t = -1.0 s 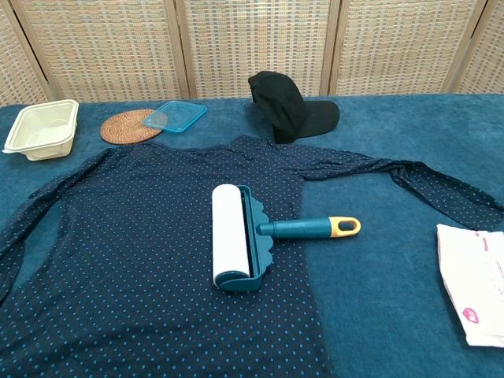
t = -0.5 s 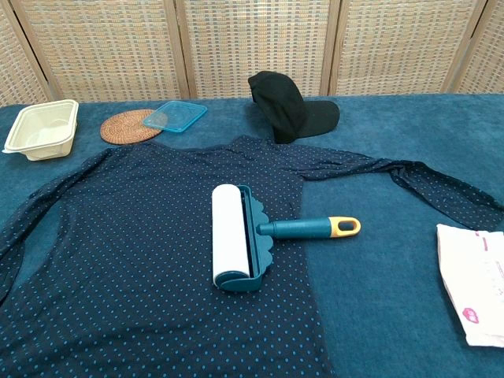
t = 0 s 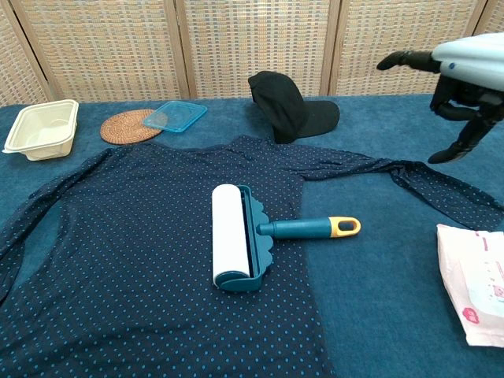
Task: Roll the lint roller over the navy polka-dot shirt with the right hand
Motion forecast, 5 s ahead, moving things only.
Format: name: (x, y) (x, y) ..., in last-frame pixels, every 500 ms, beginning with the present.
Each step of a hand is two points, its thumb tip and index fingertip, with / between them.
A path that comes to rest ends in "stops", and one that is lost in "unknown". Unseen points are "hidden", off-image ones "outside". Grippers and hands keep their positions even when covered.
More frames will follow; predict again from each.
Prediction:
teal lint roller: (257, 235) (257, 235) (257, 235) (256, 234) (252, 224) (234, 200) (215, 212) (250, 202) (303, 182) (272, 198) (210, 220)
right robot hand: (430, 161)/(378, 68) (354, 223)/(316, 169) (314, 241)/(293, 209) (299, 242)/(278, 217) (289, 231)/(271, 213) (268, 199)/(252, 181) (244, 197)/(224, 183) (276, 183)/(255, 171) (328, 162)/(308, 153) (298, 183)/(277, 172) (240, 200)/(218, 191)

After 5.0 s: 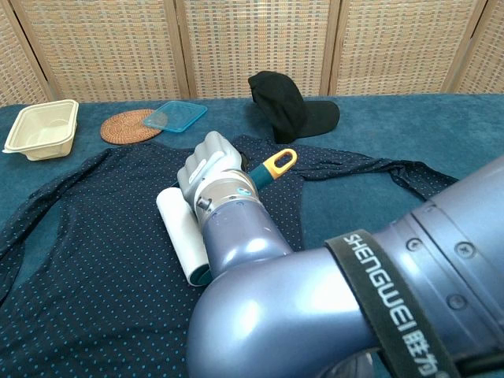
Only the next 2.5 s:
teal lint roller: (210, 220) (263, 195) (304, 183) (306, 188) (304, 193) (304, 193)
right robot hand: (240, 200)/(218, 191) (291, 175)/(270, 165) (335, 166)/(311, 151) (358, 170)/(320, 126) (413, 170)/(368, 89) (460, 178)/(428, 87)

